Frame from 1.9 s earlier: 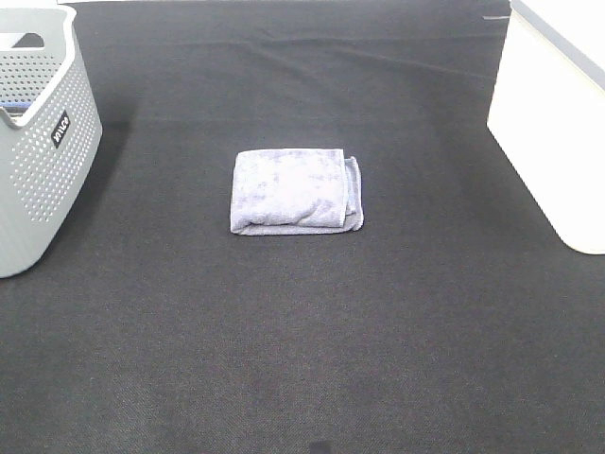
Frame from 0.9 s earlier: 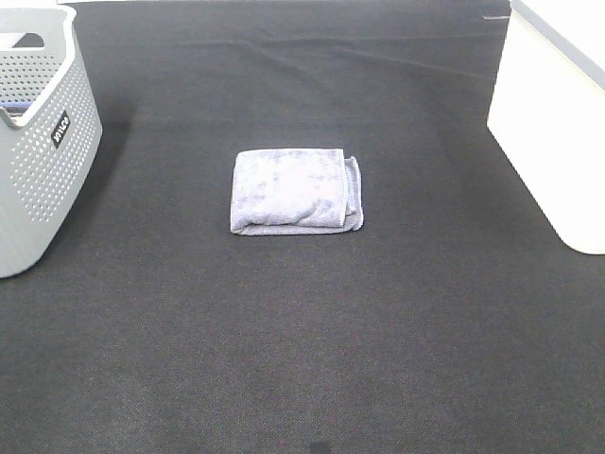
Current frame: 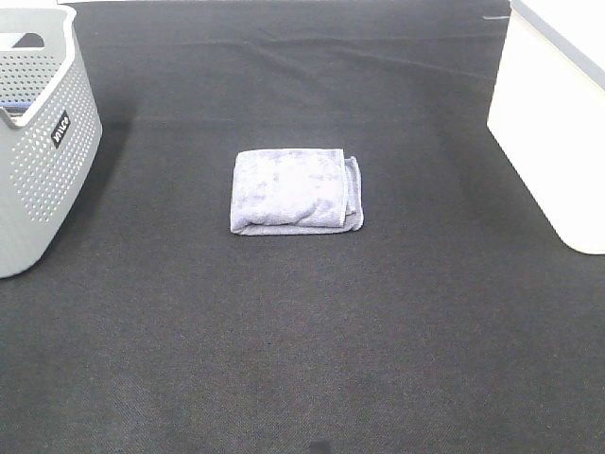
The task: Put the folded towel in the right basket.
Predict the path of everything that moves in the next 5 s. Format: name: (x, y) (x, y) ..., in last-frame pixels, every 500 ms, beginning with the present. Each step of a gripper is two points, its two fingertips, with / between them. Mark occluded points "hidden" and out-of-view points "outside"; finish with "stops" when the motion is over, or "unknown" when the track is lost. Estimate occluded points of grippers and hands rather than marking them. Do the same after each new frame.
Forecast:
black robot gripper: outside outside outside outside outside outside outside (477, 31)/(530, 38) (391, 99)/(439, 115) (351, 150)/(392, 168) (327, 176)/(364, 190)

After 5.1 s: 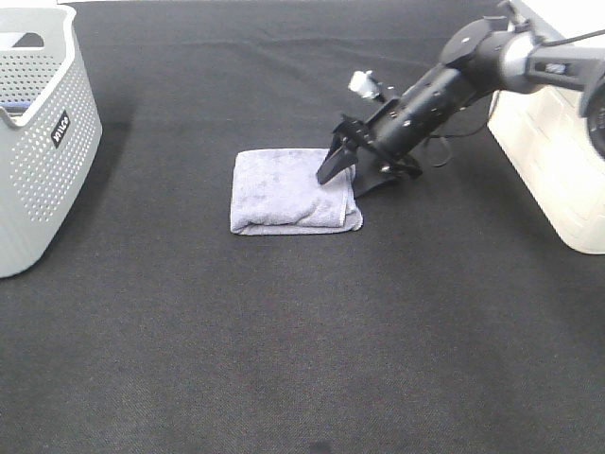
folded lavender towel: (296, 191) (300, 186) (377, 113) (464, 42) (580, 23) (603, 57) hidden hidden hidden hidden hidden
black robot gripper: (320, 183)/(356, 196) (329, 186)/(337, 185) (373, 84)/(381, 82) (423, 13)/(429, 12) outside outside (596, 39)/(603, 43) outside outside outside outside

